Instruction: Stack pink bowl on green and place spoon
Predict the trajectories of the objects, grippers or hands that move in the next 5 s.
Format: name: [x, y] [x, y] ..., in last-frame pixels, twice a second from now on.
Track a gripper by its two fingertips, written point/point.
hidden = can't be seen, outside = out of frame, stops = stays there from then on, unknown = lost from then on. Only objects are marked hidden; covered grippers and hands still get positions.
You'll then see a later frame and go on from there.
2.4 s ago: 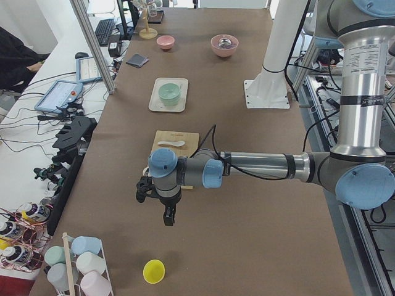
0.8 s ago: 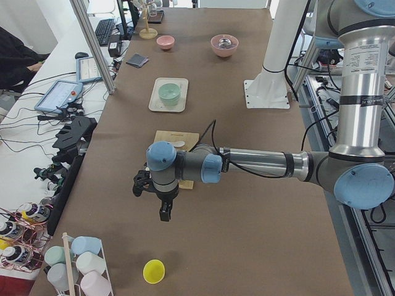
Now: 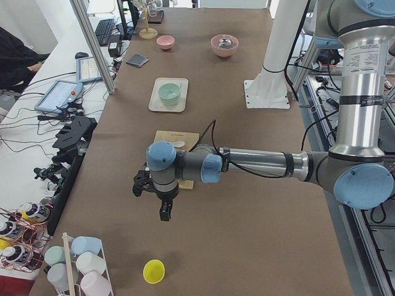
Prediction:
robot's left gripper: [168, 217]/[172, 196] [168, 217]/[172, 196] [165, 214]/[170, 193] [162, 209]/[167, 188] [151, 200]/[158, 180] [146, 190]/[154, 170] [147, 184]/[156, 164] stops
robot's right gripper: [194, 8]/[196, 3] [194, 8]/[196, 3] [194, 8]/[195, 3] [193, 8]/[194, 3] [190, 8]/[192, 3] [182, 10]/[184, 5] [175, 21]/[178, 17] [169, 31]/[172, 26] [169, 37]/[172, 31] [170, 39]/[172, 35] [171, 39]/[171, 38]

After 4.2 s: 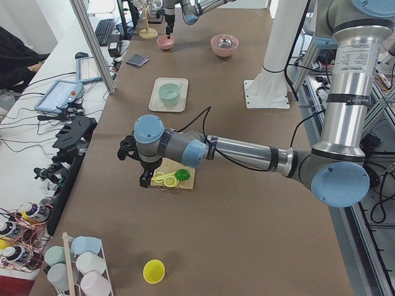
robot's left gripper: [148, 184]/[156, 164] [148, 184]/[157, 164] [148, 182]/[156, 162] [149, 167]/[155, 149] [157, 147]/[161, 132] [165, 144]/[167, 131] [163, 147]/[165, 135] [165, 147]/[167, 136] [166, 147]/[167, 139] [166, 147]/[168, 141] [167, 143]/[167, 140]
robot's right gripper: [169, 38]/[172, 33] [171, 39]/[172, 37] [170, 38]/[171, 38] [168, 32]/[168, 32] [166, 29]/[166, 28] [167, 32]/[167, 32] [165, 35]/[166, 35] [165, 36]/[165, 36] [165, 38]/[165, 38] stops

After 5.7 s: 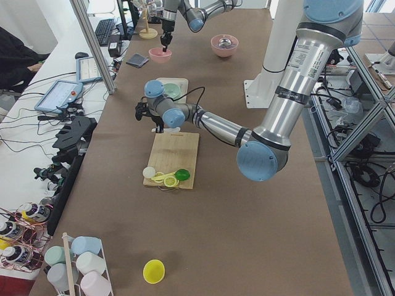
small pink bowl: [160, 55] [162, 67] [164, 76] [166, 81] [167, 86] [169, 90] stops
white spoon: [167, 129] [167, 130] [166, 130] [166, 130] [166, 131] [166, 126] [164, 108] [162, 90] [163, 82] [165, 79] [166, 87]
robot's left gripper: [161, 132]/[162, 130] [161, 132]/[161, 129] [160, 133]/[161, 131] [160, 134]/[161, 131] [160, 134]/[161, 131] [160, 133]/[161, 131] [155, 113]/[156, 110] [155, 90]/[156, 87] [160, 82]/[161, 79] [159, 82]/[160, 79] [157, 82]/[159, 74]
robot's right gripper: [164, 52]/[165, 52] [165, 64]/[165, 64] [168, 73]/[168, 73] [170, 80]/[170, 80] [170, 81]/[170, 81] [169, 81]/[172, 79] [163, 72]/[170, 71] [161, 58]/[167, 56] [162, 50]/[167, 49] [163, 50]/[168, 49] [165, 50]/[170, 48]

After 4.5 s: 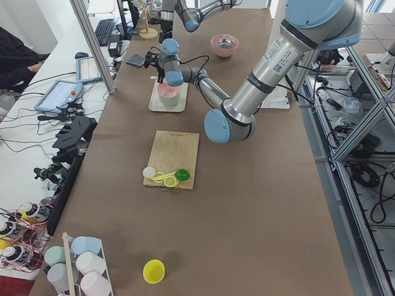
white spoon: [165, 78] [166, 87] hidden hidden hidden [166, 93] stops
robot's left gripper: [159, 82]/[160, 79] [157, 82]/[159, 74] [148, 100]/[151, 86] [134, 119]/[140, 106] [137, 154]/[146, 139] [144, 181]/[152, 165] [142, 182]/[149, 164] [151, 202]/[157, 182] [155, 216]/[162, 196] stops
robot's right gripper: [163, 50]/[168, 49] [165, 50]/[170, 48] [166, 40]/[171, 38] [171, 27]/[173, 23] [177, 15]/[177, 8] [186, 6]/outside [194, 7]/[194, 2] [197, 8]/[197, 3] stops

